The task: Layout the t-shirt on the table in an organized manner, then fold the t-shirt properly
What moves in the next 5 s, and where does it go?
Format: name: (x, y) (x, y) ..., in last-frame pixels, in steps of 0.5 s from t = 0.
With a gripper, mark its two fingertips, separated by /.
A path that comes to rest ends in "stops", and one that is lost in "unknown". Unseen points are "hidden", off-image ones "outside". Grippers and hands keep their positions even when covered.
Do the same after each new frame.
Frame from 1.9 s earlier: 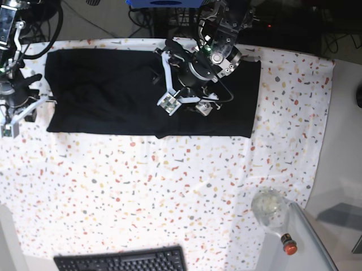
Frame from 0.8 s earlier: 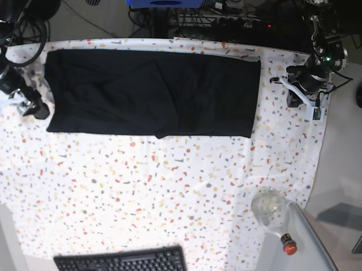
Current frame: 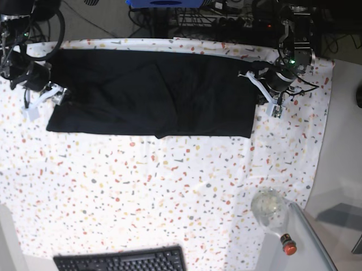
black t-shirt: (152, 93) (149, 99) (139, 107) (153, 105) (161, 104) (161, 105) (162, 105) (162, 105) (162, 105) (162, 105) (163, 102)
robot's left gripper: (253, 99)/(253, 99) (241, 101)/(241, 101) (201, 107)/(201, 106) (199, 105)/(199, 105) (199, 105)/(199, 105) (199, 105)/(199, 105) (228, 111)/(228, 111) (217, 100)/(217, 100) (238, 100)/(238, 100) (314, 97)/(314, 97) (316, 99)/(316, 99)
robot's right gripper: (79, 105)/(65, 97) (69, 109)/(68, 108) (80, 134)/(78, 133) (138, 122)/(136, 122) (170, 112)/(168, 111) (183, 110)/(181, 110) (183, 109)/(181, 109) (182, 118)/(180, 117) (185, 118)/(183, 117) (203, 114)/(185, 111) (231, 95)/(212, 99)

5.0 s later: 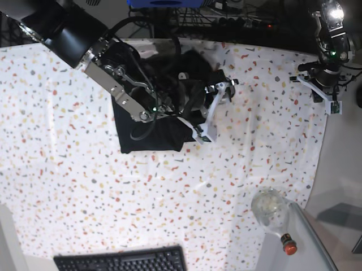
black t-shirt: (163, 102) (163, 102) (163, 102) (165, 101) (167, 101) (167, 101) (167, 101) (174, 99) (175, 111) (162, 110) (146, 105)
robot's left gripper: (316, 99)/(316, 99) (314, 97)/(314, 97) (315, 98)/(314, 98) (314, 97)/(313, 97) (307, 100)/(307, 100) (261, 116)/(244, 115) (228, 110)/(198, 108) (197, 107)/(191, 105) (194, 139)/(192, 135) (152, 140)/(153, 136) (133, 134)/(134, 130)
robot's right gripper: (231, 95)/(212, 99) (194, 135)/(186, 136) (165, 112)/(165, 112) (212, 138)/(212, 138) (182, 114)/(182, 114) (154, 135)/(154, 135) (121, 135)/(121, 135) (93, 133)/(93, 133) (46, 125)/(46, 125) (43, 110)/(43, 110) (43, 108)/(43, 108)

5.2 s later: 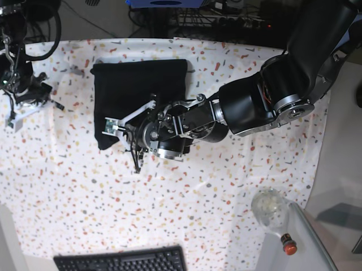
black t-shirt: (140, 103) (139, 107) (139, 111) stops
robot's left gripper: (131, 134)/(132, 129) (130, 139)/(132, 126) (113, 163)/(122, 129) (124, 191)/(120, 174) (162, 108)/(162, 108) (171, 95)/(171, 95) (172, 83)/(172, 83) (214, 111)/(214, 111) (232, 12)/(232, 12) outside outside
robot's right gripper: (43, 108)/(43, 108) (44, 108)/(44, 108) (48, 107)/(48, 107) (63, 112)/(63, 112) (114, 94)/(114, 94) (106, 82)/(106, 82) (105, 81)/(105, 81) (84, 77)/(84, 77) outside outside outside

